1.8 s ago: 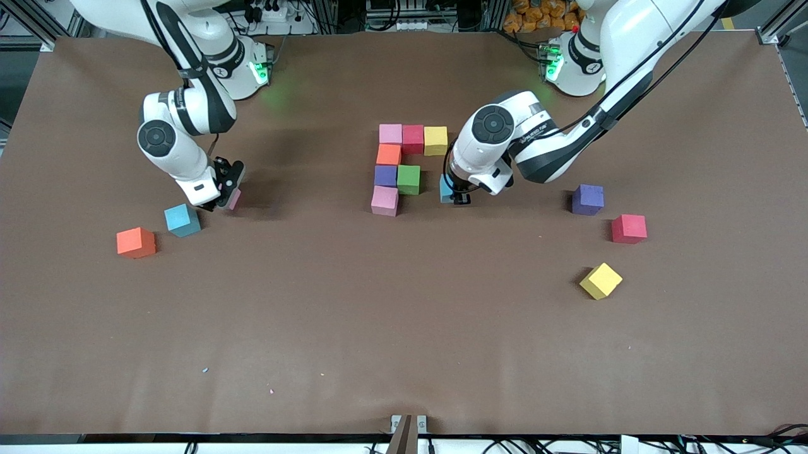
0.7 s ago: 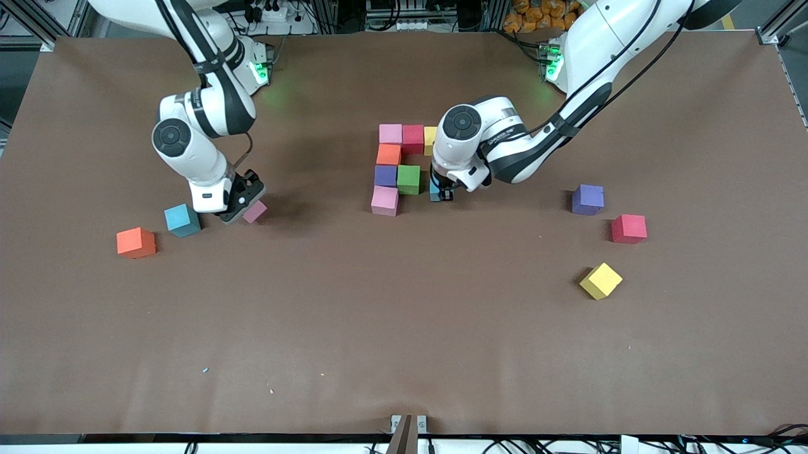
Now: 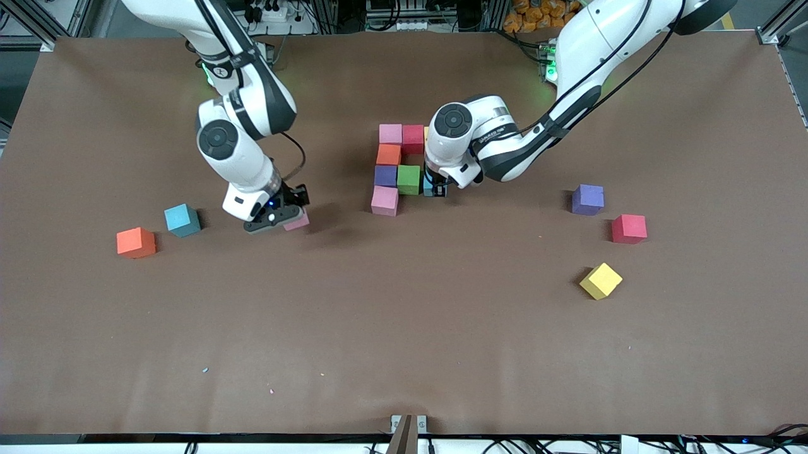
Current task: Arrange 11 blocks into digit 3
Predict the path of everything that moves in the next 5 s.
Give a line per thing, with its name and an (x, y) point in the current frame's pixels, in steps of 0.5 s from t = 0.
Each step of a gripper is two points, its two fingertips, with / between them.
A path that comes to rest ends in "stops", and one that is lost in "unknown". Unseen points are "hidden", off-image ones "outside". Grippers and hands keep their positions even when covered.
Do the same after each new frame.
pink block: (295, 217) (334, 227) (356, 233) (368, 236) (376, 234) (379, 232) (380, 230) stops
robot's left gripper: (436, 191)/(435, 174) (433, 192)/(433, 175) (432, 193)/(432, 176) (432, 193)/(432, 176) (432, 193)/(432, 176) (433, 198)/(432, 168) (429, 197)/(428, 168) (433, 195)/(432, 165) (471, 221)/(471, 187) (518, 253)/(524, 218) (555, 270)/(567, 237)
robot's right gripper: (280, 217)/(298, 210) (322, 228)/(340, 228) (347, 233)/(365, 236) (359, 236)/(377, 240) (365, 234)/(383, 238) (369, 231)/(387, 234) stops

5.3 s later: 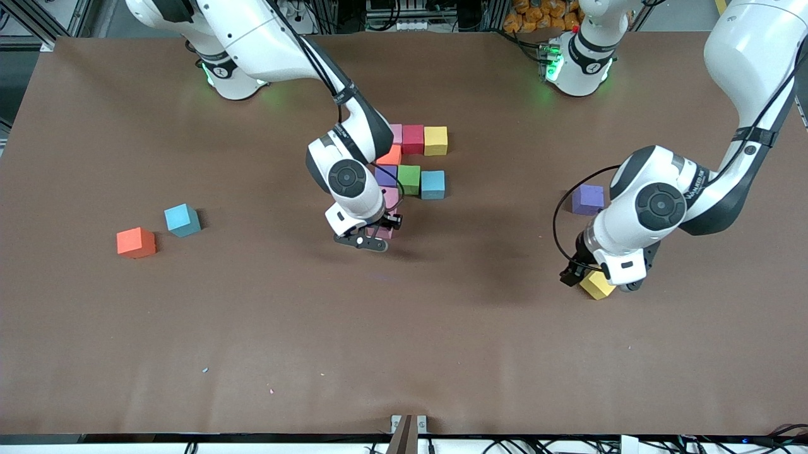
robot's left gripper: (566, 275)/(581, 244) (587, 279)/(608, 250) (592, 279)/(615, 253) (595, 282)/(619, 256) (594, 284)/(617, 259) (585, 285)/(608, 260) stops
robot's right gripper: (370, 224)/(388, 228) (372, 223)/(389, 226) (370, 221)/(392, 225) (364, 219)/(395, 224) (364, 218)/(396, 224) (345, 224)/(379, 226) (276, 245)/(311, 236) (177, 248)/(217, 238) (91, 223)/(135, 215) (10, 190)/(63, 185) (10, 182)/(64, 176)

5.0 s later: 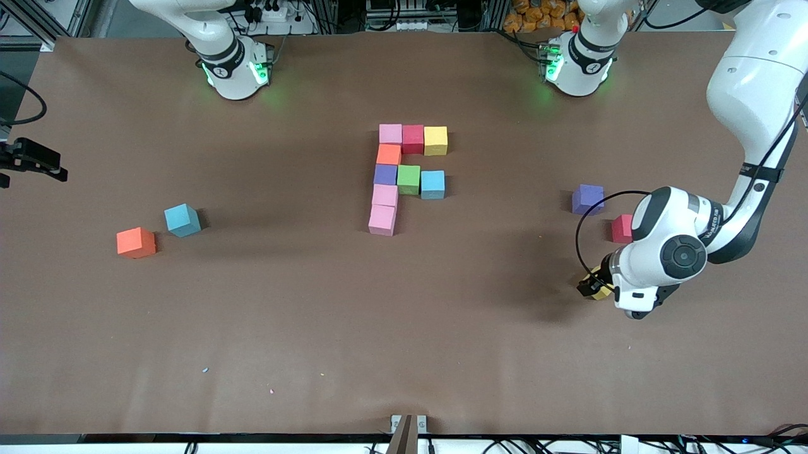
yellow block: (601, 281) (601, 281) (601, 281) (601, 281) (601, 281) (601, 281) (602, 281) (592, 282) (575, 282) (526, 269) (488, 257)
robot's left gripper: (585, 285)/(610, 263) (579, 283)/(605, 261) (583, 285)/(609, 264) (594, 285)/(622, 266) (596, 288)/(624, 268) (593, 289)/(620, 269) (594, 287)/(615, 273) (593, 289)/(610, 277) (568, 291)/(582, 276) (521, 282)/(531, 264) (484, 268)/(491, 247)
robot's right gripper: (10, 182)/(64, 176) outside/(55, 175) (8, 182)/(65, 177) outside/(54, 177) outside/(55, 178) outside/(49, 182) stops

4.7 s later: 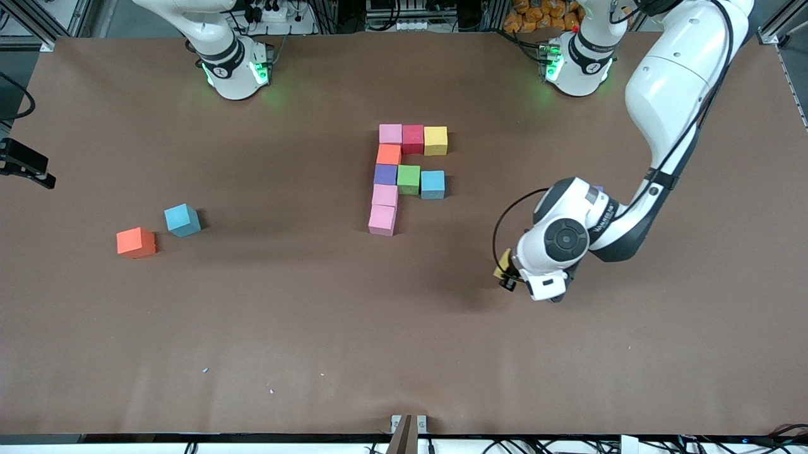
yellow block: (510, 265) (478, 253) (458, 243) (446, 236) (431, 231) (415, 228) (409, 226) stops
robot's left gripper: (505, 277)/(515, 257) (474, 263)/(479, 242) (455, 251)/(459, 230) (445, 243)/(446, 222) (429, 240)/(430, 220) (414, 238)/(415, 218) (408, 235)/(410, 215) stops

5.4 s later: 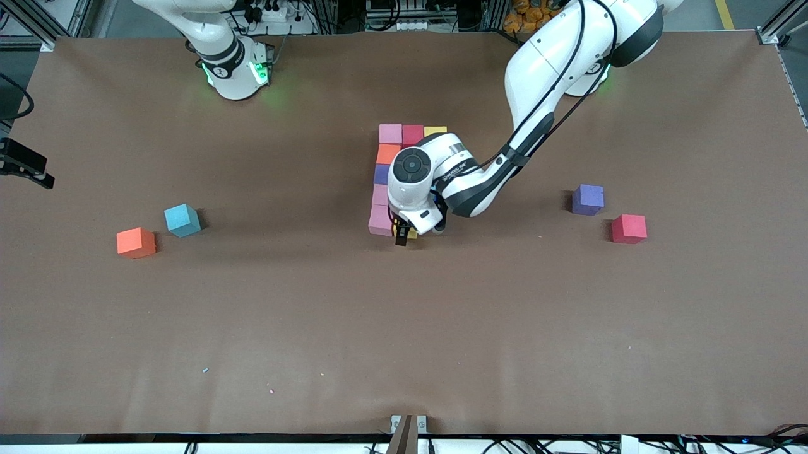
robot's left gripper: (402, 238)/(405, 208) (398, 241)/(402, 210) (410, 250)/(414, 217) (432, 257)/(439, 223) (475, 263)/(489, 229) (520, 248)/(543, 219) (557, 233)/(586, 210) (577, 217)/(610, 203) (586, 206)/(619, 198) (583, 202)/(616, 199) (580, 202)/(612, 200)

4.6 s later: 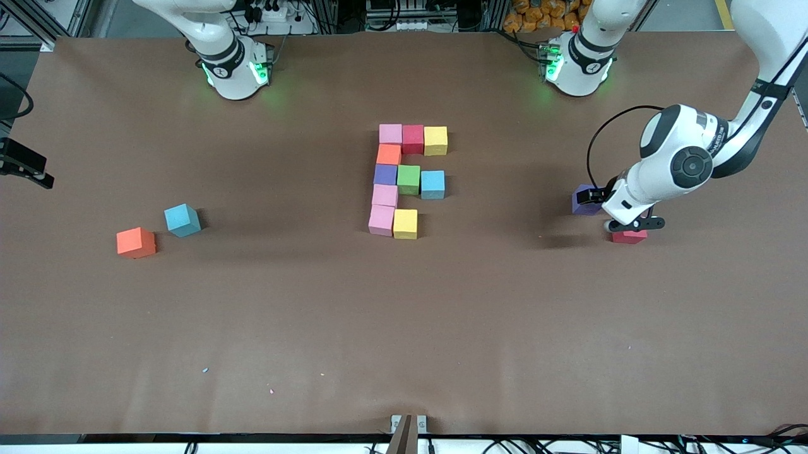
purple block: (587, 199) (587, 199) (587, 199) (587, 199) (587, 202) (582, 216) (551, 222) (520, 228) (491, 233) (470, 232) (460, 236)
robot's left gripper: (583, 202)/(616, 199) (579, 202)/(611, 200) (579, 199)/(611, 199) (576, 198)/(608, 199) (579, 200)/(598, 199) (574, 215)/(593, 212) (543, 228)/(562, 223) (511, 238)/(525, 225) (482, 241)/(490, 224) (461, 241)/(465, 223) (456, 245)/(459, 227)

